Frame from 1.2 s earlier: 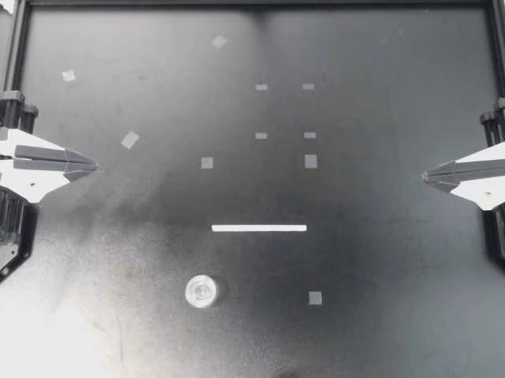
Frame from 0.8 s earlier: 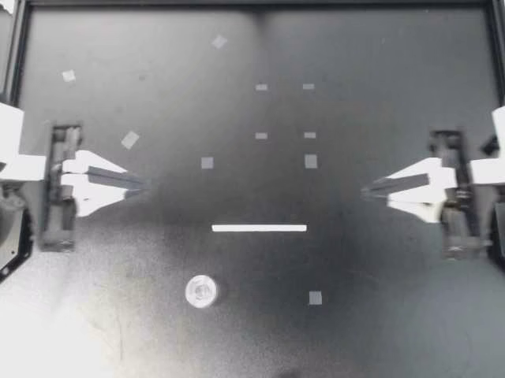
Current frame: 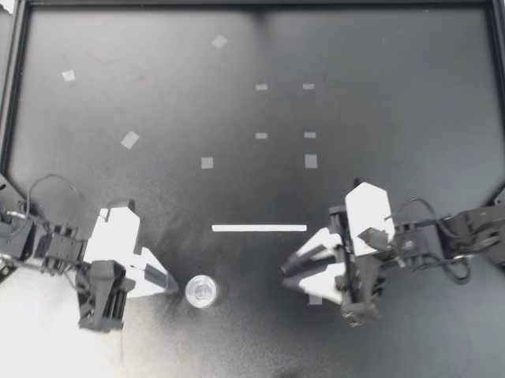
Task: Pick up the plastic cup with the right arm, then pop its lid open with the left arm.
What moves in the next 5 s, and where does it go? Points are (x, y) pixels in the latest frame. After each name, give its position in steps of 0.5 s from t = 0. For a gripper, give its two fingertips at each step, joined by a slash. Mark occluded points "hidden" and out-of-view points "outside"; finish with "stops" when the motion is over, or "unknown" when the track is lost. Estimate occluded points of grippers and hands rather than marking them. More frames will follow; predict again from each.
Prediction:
clear plastic cup: (202, 291) (202, 291) (202, 291) (202, 290) (204, 290) (204, 290) (203, 289) (204, 287) (212, 277) (215, 266) (206, 257)
clear plastic lid: (201, 291) (201, 291) (201, 291) (201, 291) (201, 290) (199, 289) (195, 288) (195, 287) (204, 277) (210, 266) (203, 258)
robot's left gripper: (169, 282)/(169, 282) (163, 296)/(163, 297) (181, 295)/(181, 295) (181, 284)/(181, 284) (183, 284)/(183, 284) (184, 283)/(184, 283) (185, 283)/(185, 283) (185, 283)/(185, 283) (183, 280)/(183, 280) (113, 210)/(97, 240) (168, 223)/(160, 235)
robot's right gripper: (293, 283)/(291, 260) (259, 307)/(258, 261) (236, 314)/(236, 268) (220, 314)/(220, 268) (215, 314)/(216, 268) (216, 313)/(216, 267) (210, 313)/(211, 268) (210, 298)/(211, 273) (210, 294)/(210, 276) (240, 259)/(238, 238) (213, 268)/(210, 246)

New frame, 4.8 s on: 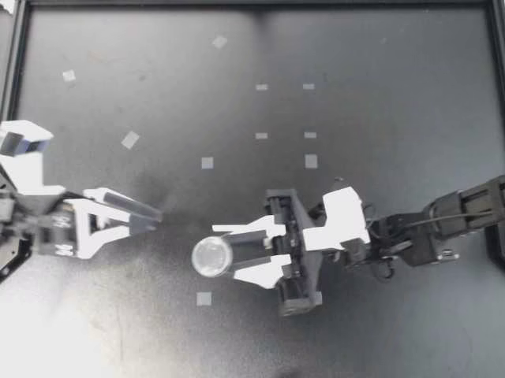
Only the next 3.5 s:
clear plastic cup: (213, 257) (196, 258) (200, 255) stops
clear plastic lid: (211, 257) (193, 259) (193, 291) (193, 309) stops
robot's left gripper: (145, 211)/(132, 223) (170, 235)/(160, 247) (164, 233)/(148, 247) (161, 225)/(150, 266) stops
robot's right gripper: (225, 266)/(222, 244) (205, 267)/(203, 245) (207, 260)/(206, 241) (211, 263)/(209, 243) (213, 268)/(210, 247) stops

